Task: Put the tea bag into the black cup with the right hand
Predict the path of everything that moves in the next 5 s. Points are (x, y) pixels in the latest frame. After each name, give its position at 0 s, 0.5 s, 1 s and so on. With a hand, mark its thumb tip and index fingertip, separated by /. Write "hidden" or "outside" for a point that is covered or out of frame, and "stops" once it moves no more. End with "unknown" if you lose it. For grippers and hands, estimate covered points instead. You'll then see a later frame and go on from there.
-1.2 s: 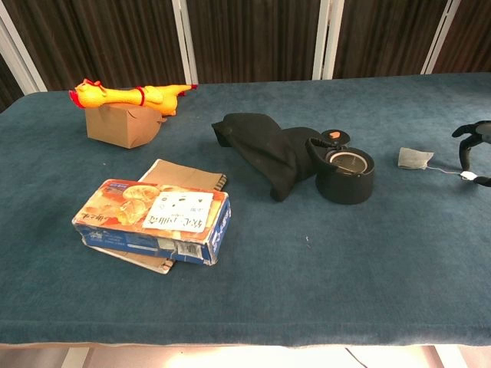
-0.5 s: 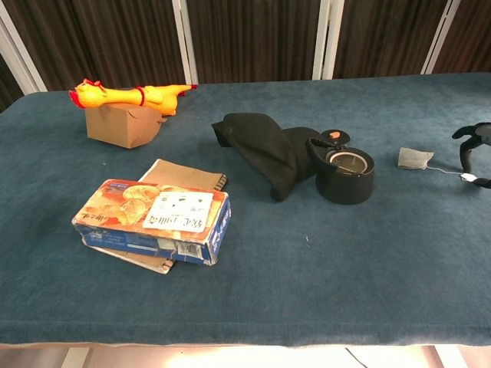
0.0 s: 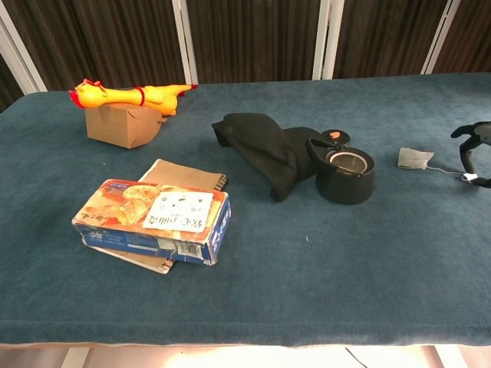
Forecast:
white tea bag with string and tag: (415, 159) (415, 159) (427, 157) (410, 141) (377, 135) (361, 142) (337, 133) (338, 134) (347, 151) (353, 163) (353, 164)
right robot hand: (471, 181)/(471, 173) (467, 159)/(468, 151) (460, 94)/(459, 85) (442, 46)/(441, 35) (402, 40)/(401, 28) (374, 51)/(372, 41) (362, 63)/(360, 53) (364, 75)/(361, 65) (371, 90)/(368, 79) (385, 111)/(382, 101) (408, 151)/(394, 137)

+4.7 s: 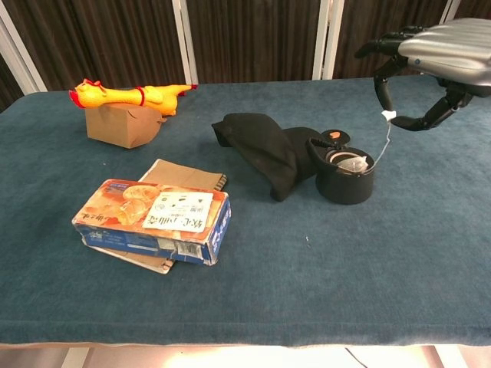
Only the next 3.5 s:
right robot hand: (391, 120)/(388, 110) (419, 172)/(397, 154) (420, 173)/(381, 144) (392, 169)/(367, 157) (383, 174)/(361, 164) (372, 181)/(352, 167) (379, 167)/(356, 152) (425, 153)/(386, 114)

